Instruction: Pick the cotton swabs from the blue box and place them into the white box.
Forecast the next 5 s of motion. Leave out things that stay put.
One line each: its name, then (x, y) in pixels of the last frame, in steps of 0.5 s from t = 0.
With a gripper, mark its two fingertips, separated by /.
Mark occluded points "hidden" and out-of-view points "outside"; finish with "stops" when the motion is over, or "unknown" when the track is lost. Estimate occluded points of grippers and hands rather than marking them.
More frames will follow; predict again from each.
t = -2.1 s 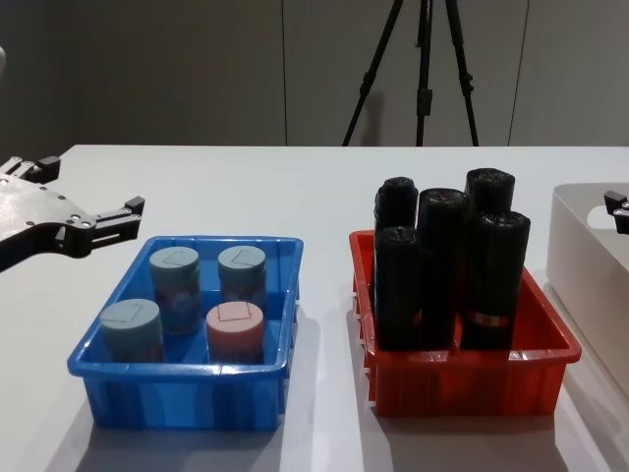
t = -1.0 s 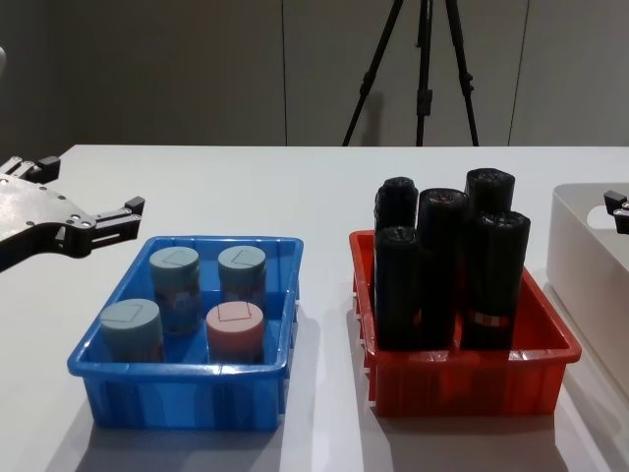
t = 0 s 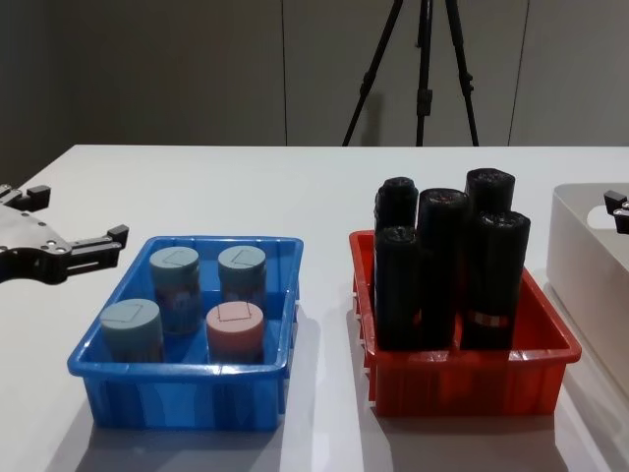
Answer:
left gripper: (123, 234)/(44, 196) (112, 251)/(36, 213) (118, 266)/(43, 231) (137, 281)/(63, 247) (148, 297)/(75, 263) (159, 306)/(86, 273) (167, 313)/(96, 280) (173, 320)/(103, 286) (177, 325)/(108, 292) stops

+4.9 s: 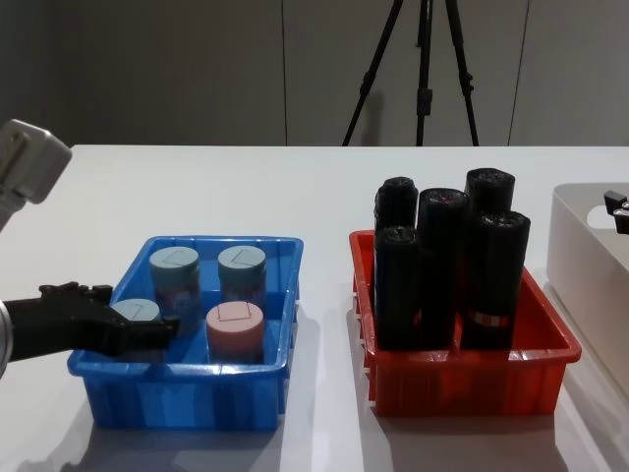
cotton swab jar with blue lid: (136, 344) (136, 344) (136, 344) (136, 344) (136, 344) (140, 341) (142, 329) (136, 294) (128, 264) (127, 249) (138, 246)
left gripper: (175, 327)/(108, 295) (177, 334)/(111, 301) (180, 339)/(115, 306) (181, 340)/(117, 308) (177, 338)/(118, 310) (172, 334)/(120, 312) (173, 323)/(121, 299) (167, 284)/(114, 260) (159, 251)/(103, 227) (156, 235)/(98, 209) (165, 232)/(110, 205)

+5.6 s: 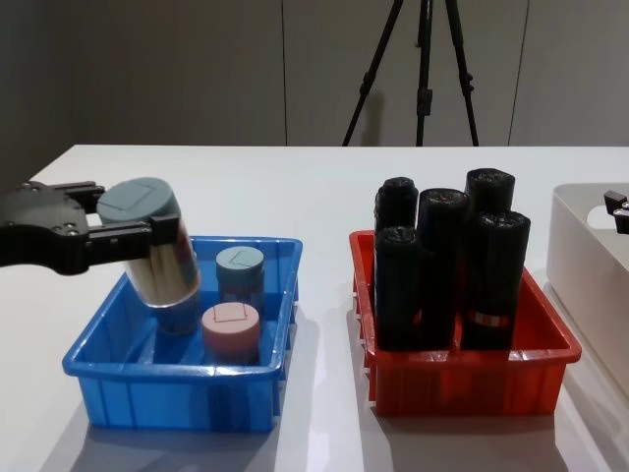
cotton swab jar with blue lid: (150, 242) (191, 240) (231, 238) (271, 242) (308, 252) (334, 261) (358, 266) stops
left gripper: (176, 228)/(125, 199) (215, 226)/(166, 195) (255, 224)/(208, 191) (294, 230)/(251, 193) (331, 241)/(291, 199) (357, 251)/(317, 205) (384, 257)/(342, 208) stops
right gripper: (609, 201)/(627, 163) (609, 201)/(627, 163) (609, 201)/(627, 163) (609, 201)/(627, 163) (609, 201)/(627, 163) (609, 201)/(627, 163) (608, 201)/(627, 163) (603, 202)/(627, 163) (598, 203)/(627, 163) (590, 206)/(626, 162) (570, 214)/(612, 162)

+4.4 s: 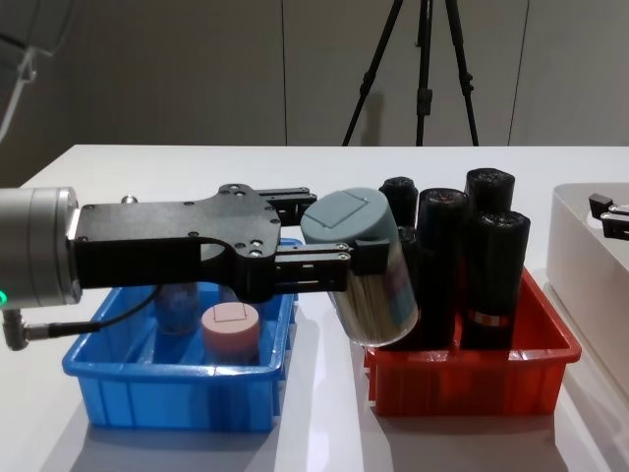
right gripper: (594, 205)/(627, 162) (574, 213)/(615, 162) (554, 221)/(601, 162) (535, 229)/(587, 162) (518, 250)/(563, 177) (502, 270)/(539, 192) (486, 291)/(515, 206) (451, 303)/(476, 218) (422, 318)/(446, 231) (395, 328)/(420, 240) (368, 336)/(393, 247)

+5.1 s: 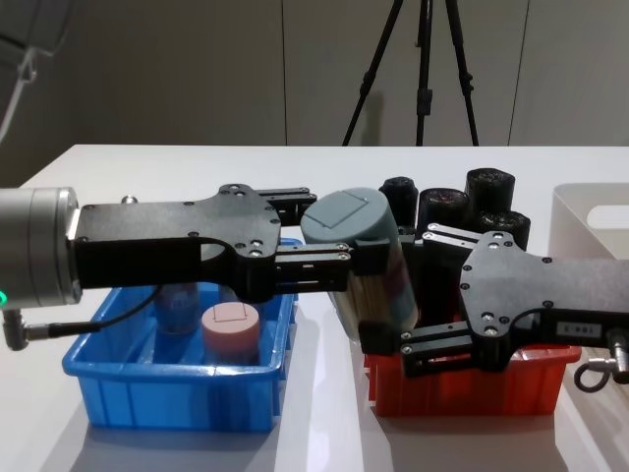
cotton swab jar with blue lid: (361, 266) (360, 267) (359, 268) (358, 269) (357, 269) (358, 269) (358, 269) (359, 267) (361, 268) (377, 268) (415, 256)
right gripper: (363, 337)/(387, 249) (347, 341)/(371, 252) (331, 344)/(356, 256) (314, 348)/(340, 260) (313, 345)/(338, 259) (316, 332)/(336, 273) (316, 332)/(336, 273) (316, 331)/(336, 272) (318, 331)/(338, 272) (332, 331)/(354, 272) (368, 321)/(392, 262)

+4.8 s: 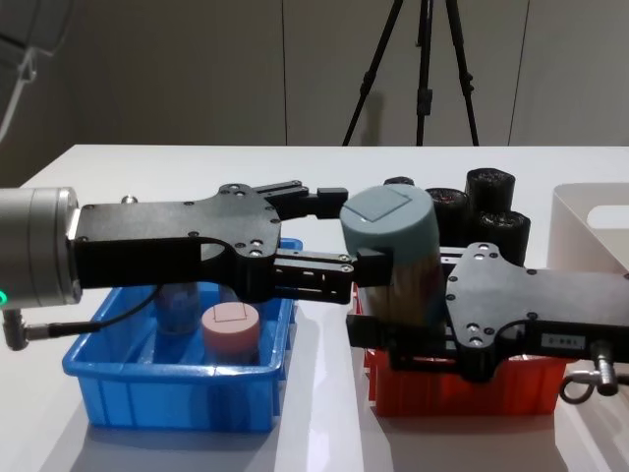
cotton swab jar with blue lid: (396, 265) (443, 243) (499, 213) (545, 192) (586, 180) (624, 170) hidden hidden hidden hidden hidden
right gripper: (351, 330)/(374, 270) (394, 306)/(419, 249) (446, 272)/(475, 219) (488, 245)/(521, 197) (528, 229)/(564, 184) (572, 216)/(606, 173) (605, 205)/(624, 164) outside outside outside outside

